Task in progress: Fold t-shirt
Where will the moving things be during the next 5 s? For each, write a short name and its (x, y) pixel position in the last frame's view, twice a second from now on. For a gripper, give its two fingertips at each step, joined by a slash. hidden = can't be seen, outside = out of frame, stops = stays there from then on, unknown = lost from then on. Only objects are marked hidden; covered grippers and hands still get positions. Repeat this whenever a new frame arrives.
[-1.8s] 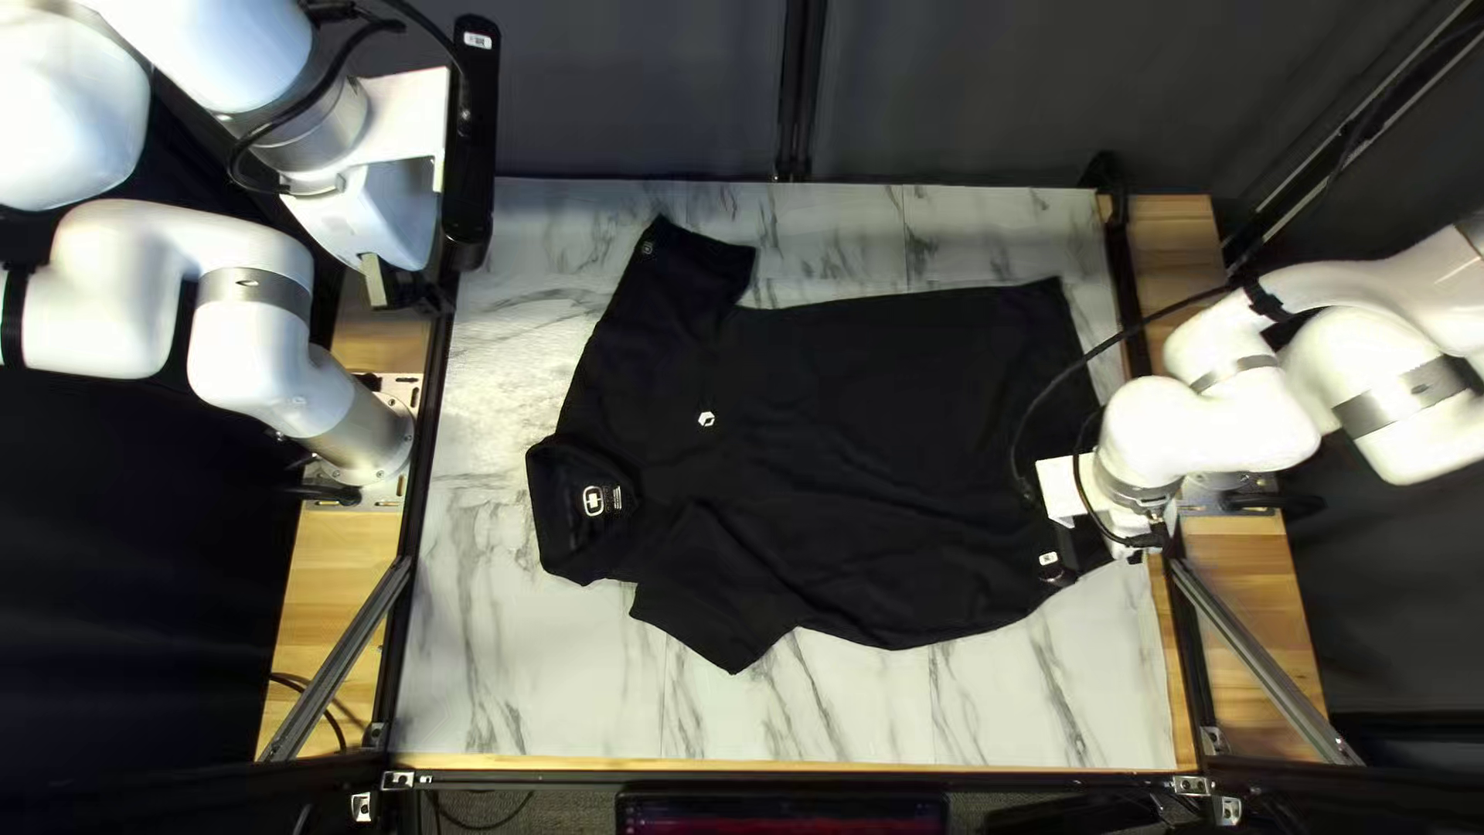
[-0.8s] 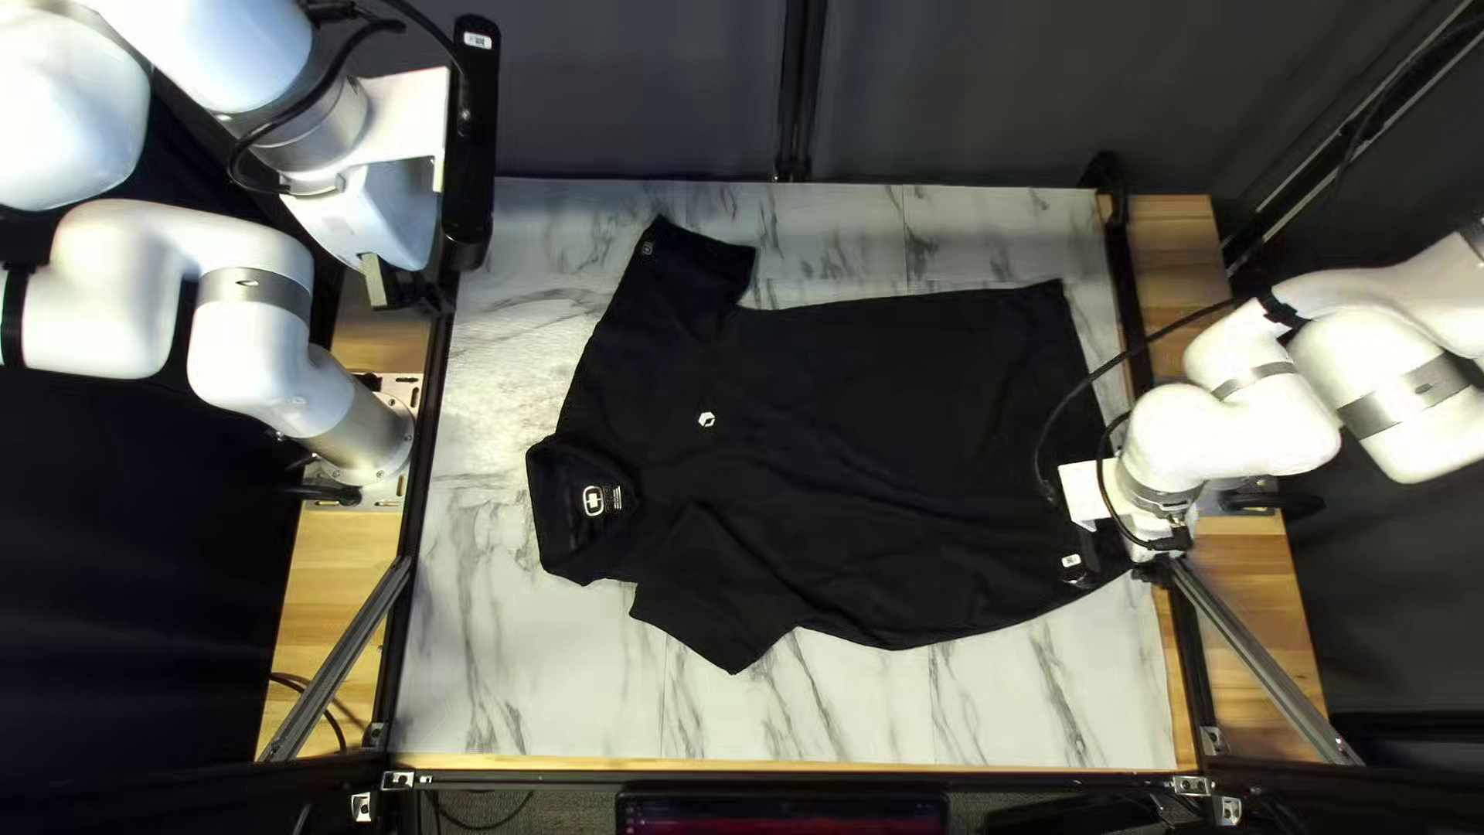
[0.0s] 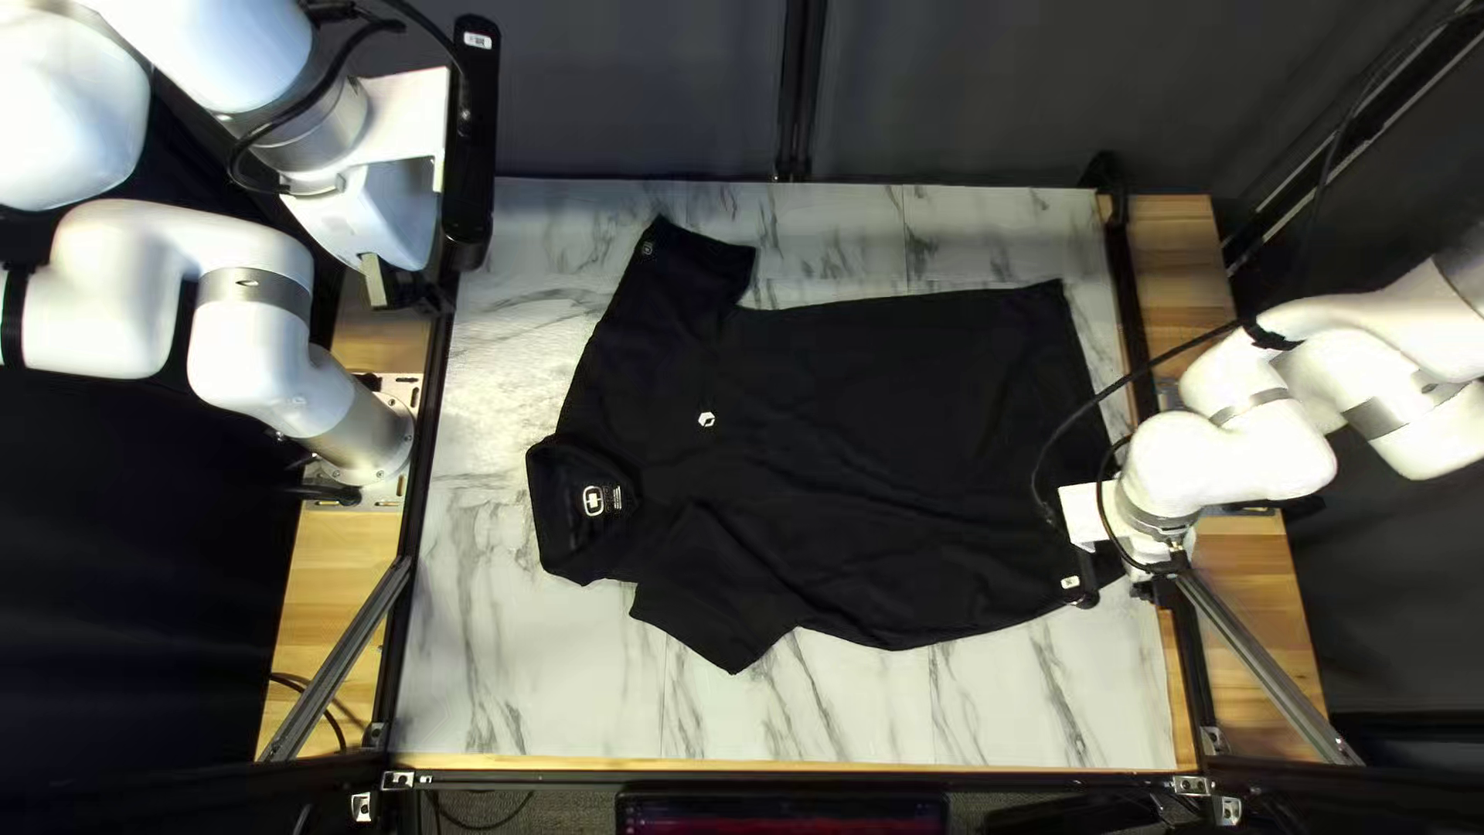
right gripper: (1111, 522)/(1132, 589) (1120, 531)/(1141, 599) (1126, 535)/(1147, 602) (1121, 528)/(1142, 596) (1115, 522)/(1136, 589) (1105, 527)/(1125, 595) (1094, 541)/(1113, 608) (1089, 569)/(1107, 634) (1081, 574)/(1098, 637) stops

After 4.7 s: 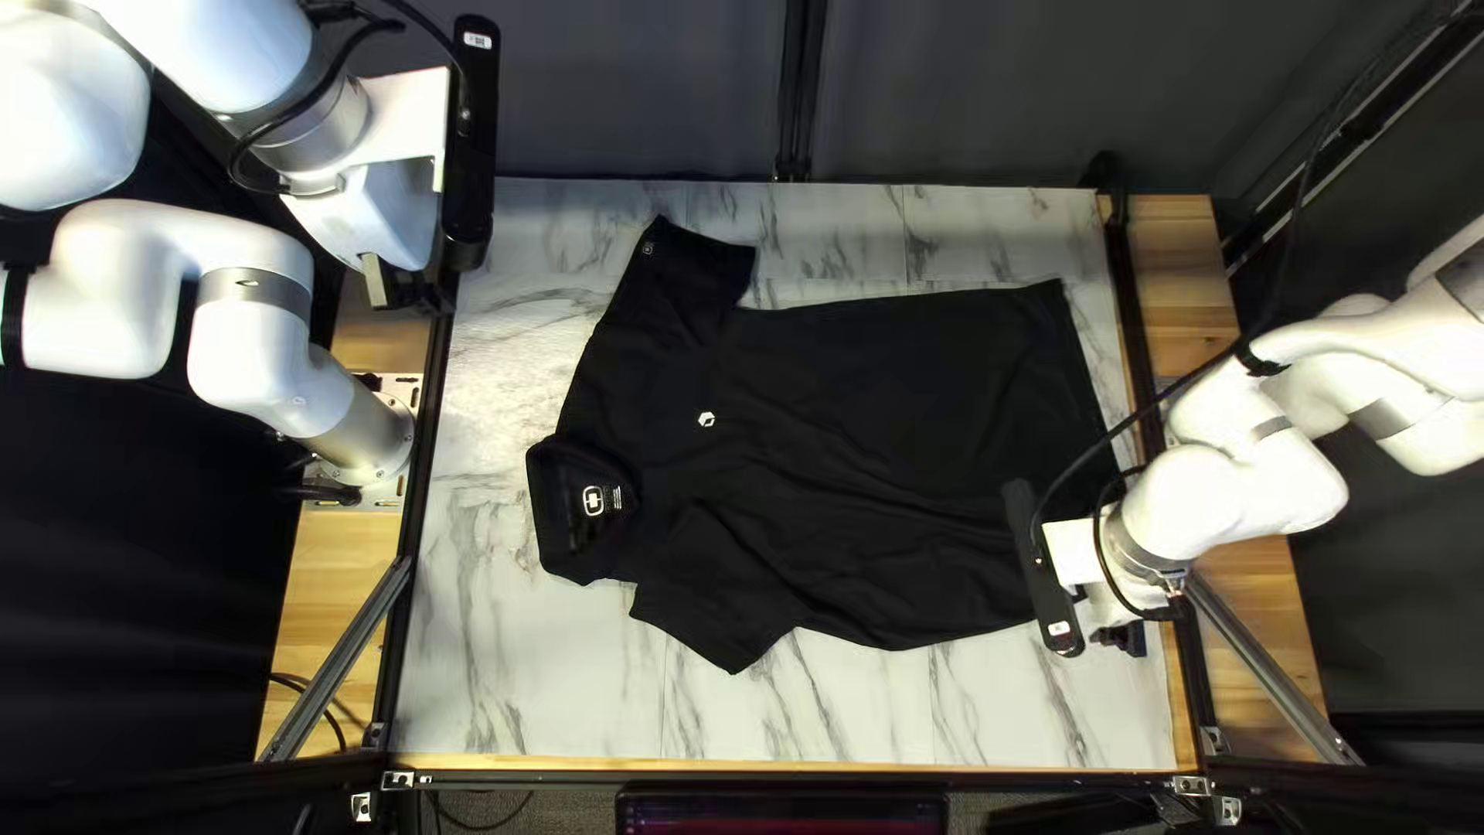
right gripper: (1078, 575)/(1094, 638) (1078, 575)/(1094, 638) (1078, 575)/(1094, 638) (1078, 575)/(1094, 638) (1082, 565)/(1099, 630) (1091, 552)/(1109, 619) (1095, 558)/(1113, 625) (1094, 552)/(1113, 619) (1098, 545)/(1116, 612) (1101, 547)/(1118, 611) (1109, 565)/(1116, 589)

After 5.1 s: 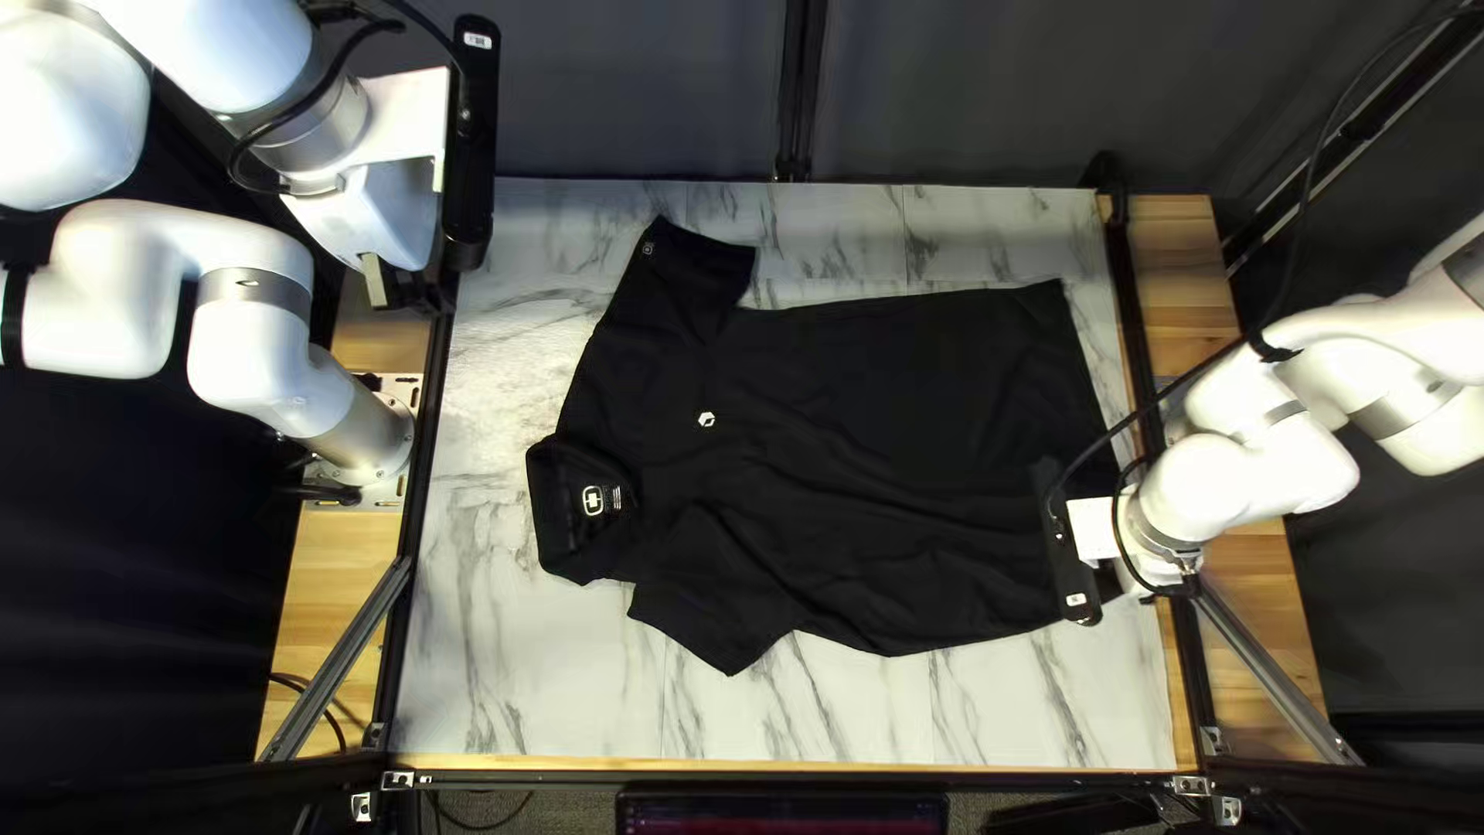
right gripper: (1111, 571)/(1115, 582) (1111, 561)/(1116, 573) (1118, 494)/(1122, 506) (1099, 417)/(1103, 429) (1087, 405)/(1094, 424) (1076, 392)/(1085, 419) (1085, 362)/(1111, 434) (1153, 296)/(1192, 397) (1166, 283)/(1208, 390) stops

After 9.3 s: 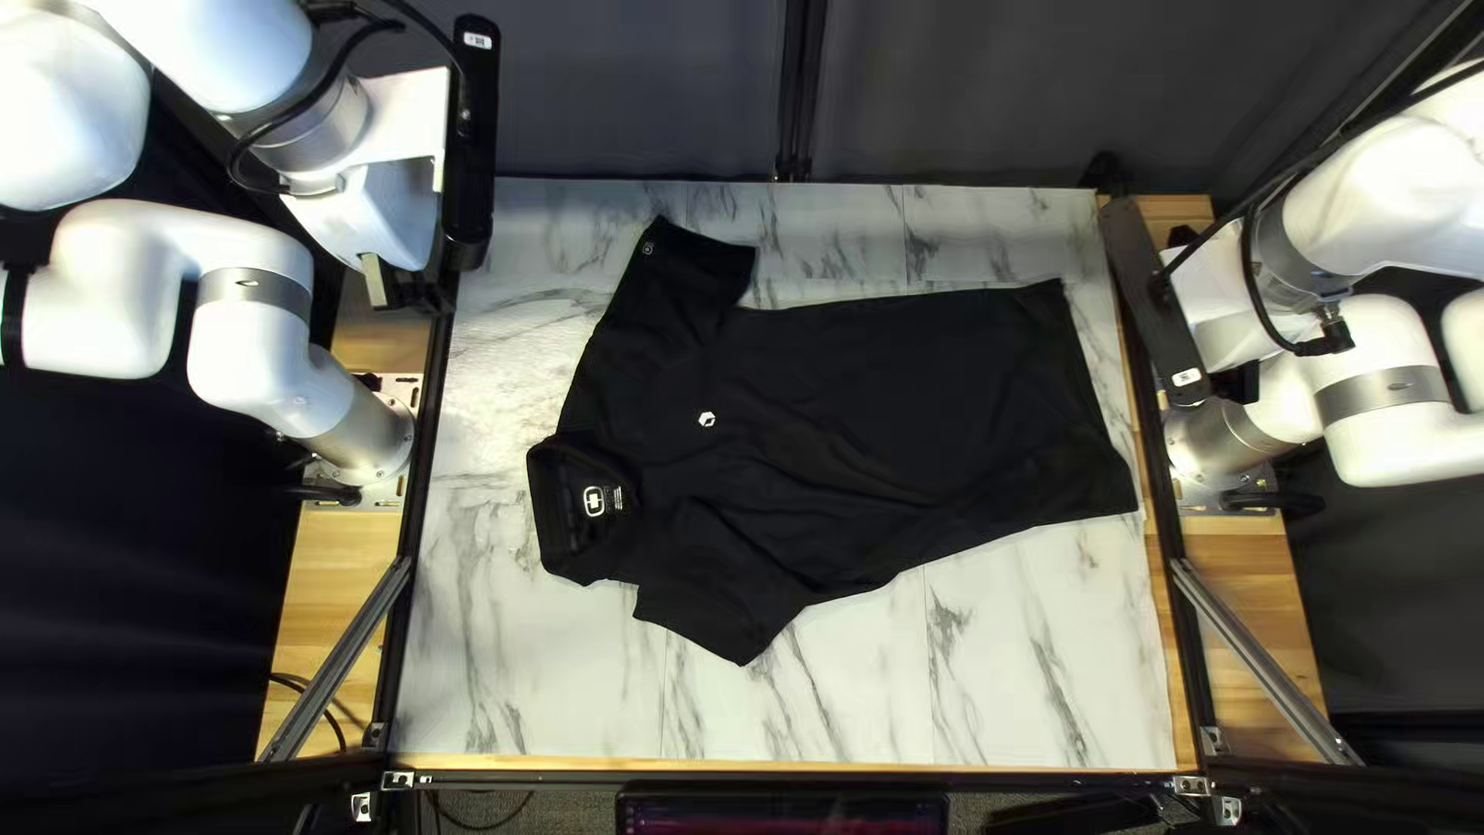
left gripper: (380, 304)/(443, 313) (386, 306)/(449, 314) (392, 308)/(455, 315) (399, 311)/(461, 315) (615, 503)/(622, 435) (736, 602)/(732, 523) (779, 621)/(770, 548) (783, 613)/(777, 566) (785, 604)/(782, 584) (783, 587)/(781, 576) (778, 555)/(776, 544)

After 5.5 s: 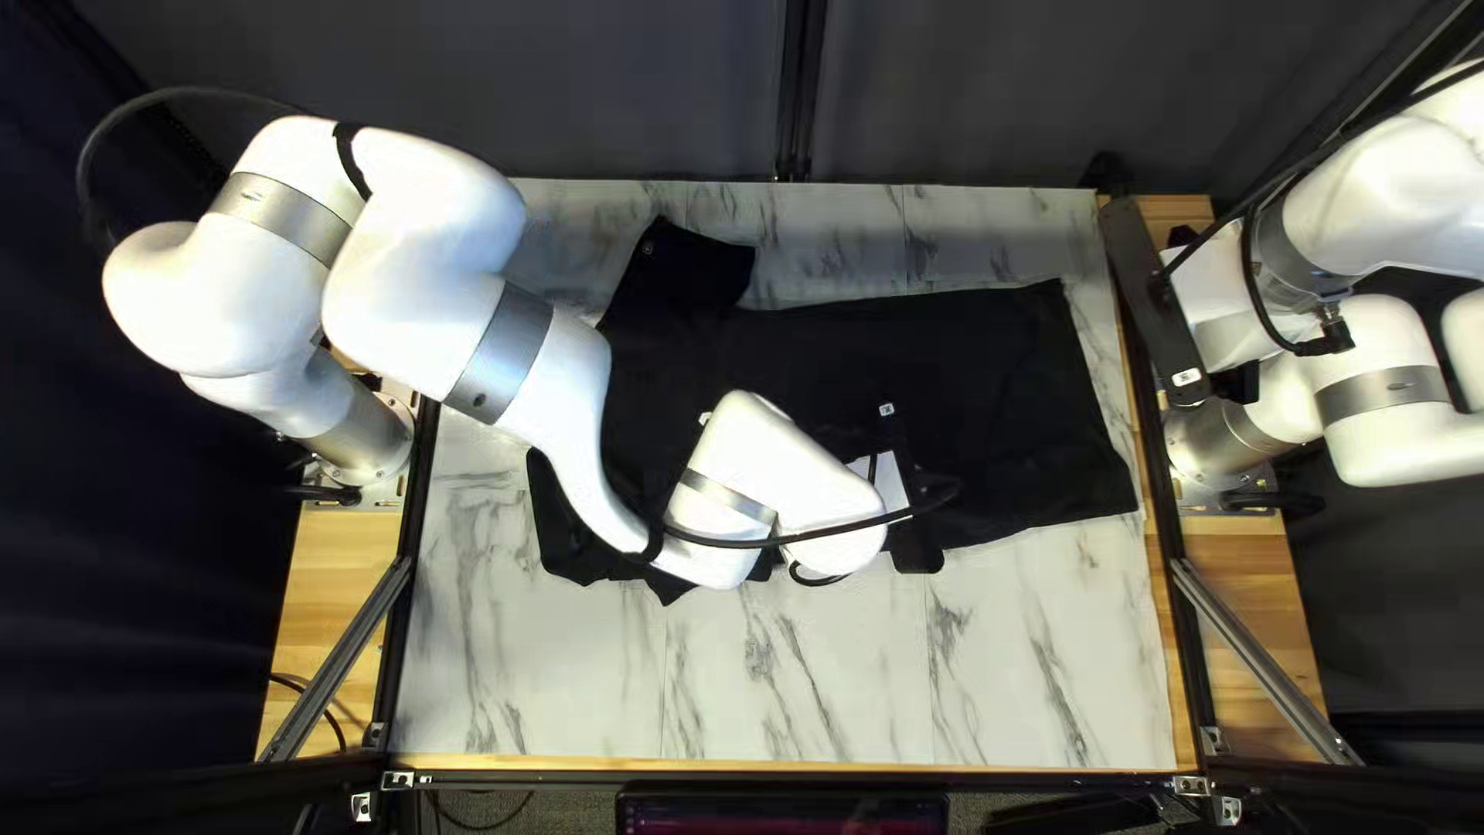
left gripper: (774, 543)/(772, 531) (781, 507)/(779, 495) (788, 485)/(786, 469) (774, 493)/(762, 440) (733, 505)/(721, 433) (665, 499)/(665, 430) (661, 497)/(662, 448) (648, 518)/(650, 494) (621, 567)/(624, 554) (602, 614)/(610, 585) (607, 581)/(616, 521)

